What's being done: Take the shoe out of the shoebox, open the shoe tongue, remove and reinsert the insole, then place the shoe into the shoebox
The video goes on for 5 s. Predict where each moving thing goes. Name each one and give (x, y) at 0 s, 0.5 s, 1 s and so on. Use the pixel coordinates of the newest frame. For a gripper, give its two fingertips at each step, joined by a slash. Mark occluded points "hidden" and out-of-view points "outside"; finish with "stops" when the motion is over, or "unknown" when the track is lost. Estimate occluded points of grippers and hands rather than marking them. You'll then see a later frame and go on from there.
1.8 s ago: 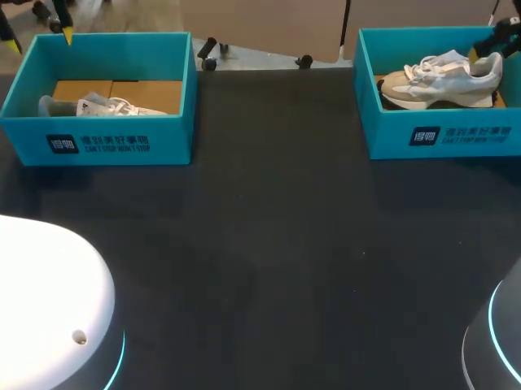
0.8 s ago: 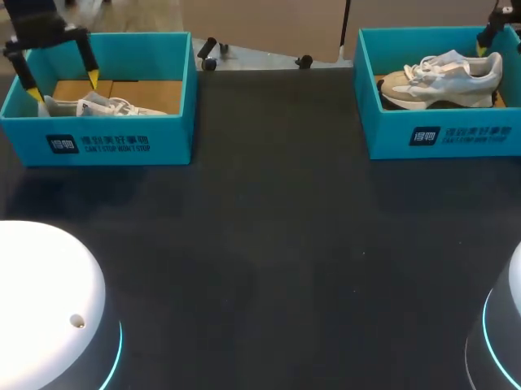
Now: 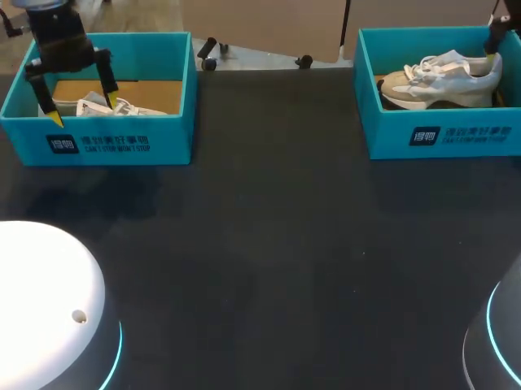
white and beige sneaker: (442, 82) (442, 82) (442, 82) (442, 82) (442, 82) (442, 82) (442, 78) (446, 65) (447, 47) (445, 27) (436, 17)
robot's right gripper: (490, 60)/outside (486, 63)/(517, 60) (484, 71)/(506, 68) (483, 77)/(503, 75) (480, 78)/(504, 76) (486, 85)/(502, 84) (495, 85)/(501, 85) (502, 74)/(508, 74) (507, 53)/(513, 53) (510, 26)/(516, 25) (504, 10)/(511, 9)

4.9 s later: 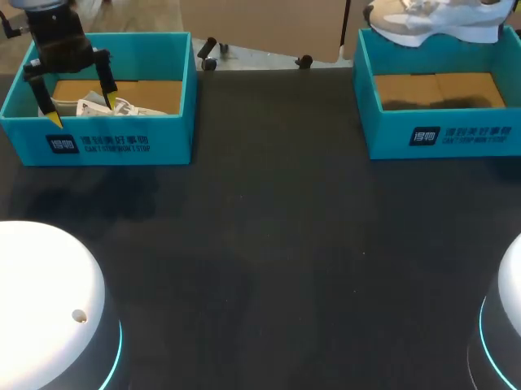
white and beige sneaker: (439, 15) (425, 24) (412, 41) (397, 64) (370, 88) (346, 124) (328, 152) (311, 179) (314, 179) (300, 194) (296, 219)
robot's right gripper: (505, 11)/(512, 10) (496, 20)/(503, 18) (488, 36)/(495, 34) (477, 64)/(485, 63) (454, 89)/(462, 89) (436, 125)/(444, 124) (419, 164)/(428, 163) (410, 178)/(419, 177) (412, 178)/(421, 178) (393, 193)/(402, 193) (383, 215)/(391, 214)

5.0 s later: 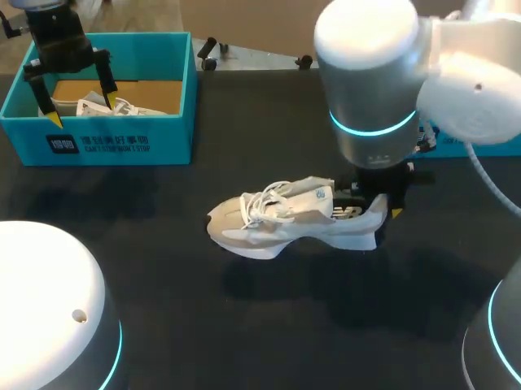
white and beige sneaker: (296, 219) (295, 232) (288, 243) (288, 246) stops
robot's right gripper: (383, 215)/(391, 214) (375, 232)/(382, 231) (365, 241)/(372, 241) (363, 248)/(369, 247) (348, 245)/(374, 243) (333, 225)/(378, 213) (338, 213)/(374, 185) (347, 214)/(380, 181) (345, 213)/(378, 180) (349, 206)/(373, 170) (388, 214)/(393, 172)

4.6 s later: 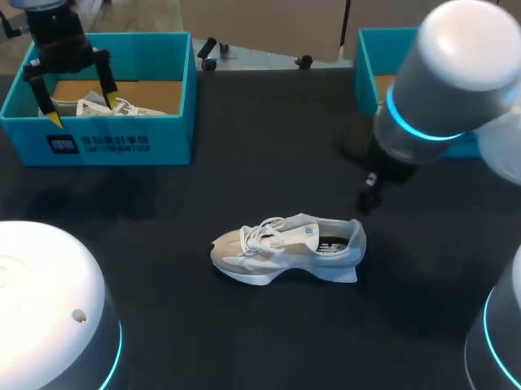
robot's right gripper: (361, 208)/(380, 169) (397, 215)/(398, 173) (422, 225)/(416, 184) (430, 238)/(424, 198) (427, 248)/(421, 208) (427, 252)/(420, 213) (424, 258)/(417, 218) (423, 266)/(416, 226) (406, 267)/(403, 229) (386, 266)/(385, 228) (363, 271)/(362, 233)

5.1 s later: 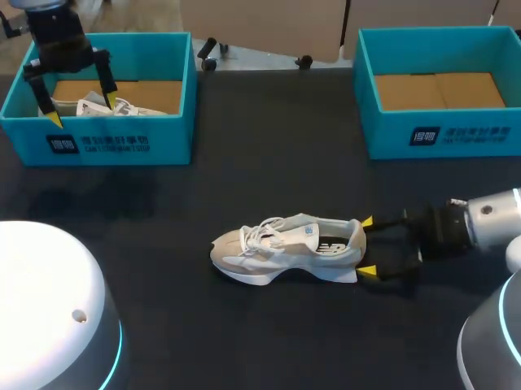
robot's left gripper: (108, 109)/(63, 125) (108, 109)/(63, 125) (108, 109)/(63, 125) (108, 109)/(63, 125) (108, 109)/(63, 125) (108, 109)/(63, 125) (109, 108)/(66, 126) (120, 113)/(93, 139) (115, 122)/(110, 150) (104, 125)/(123, 147) (119, 140)/(158, 152)
robot's right gripper: (360, 271)/(359, 233) (344, 270)/(342, 233) (333, 273)/(331, 237) (332, 268)/(329, 236) stops

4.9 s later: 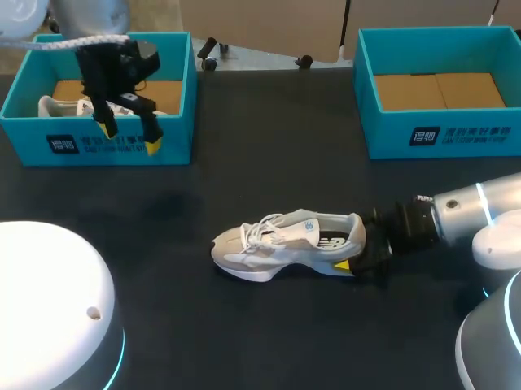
robot's left gripper: (116, 137)/(152, 151) (142, 163)/(190, 165) (183, 184)/(231, 183) (223, 201)/(271, 200) (260, 210)/(307, 214) (282, 219)/(327, 225) (294, 224)/(336, 232) (283, 228)/(324, 238) (277, 228)/(303, 234) (274, 226)/(277, 227) (251, 228)/(253, 228)

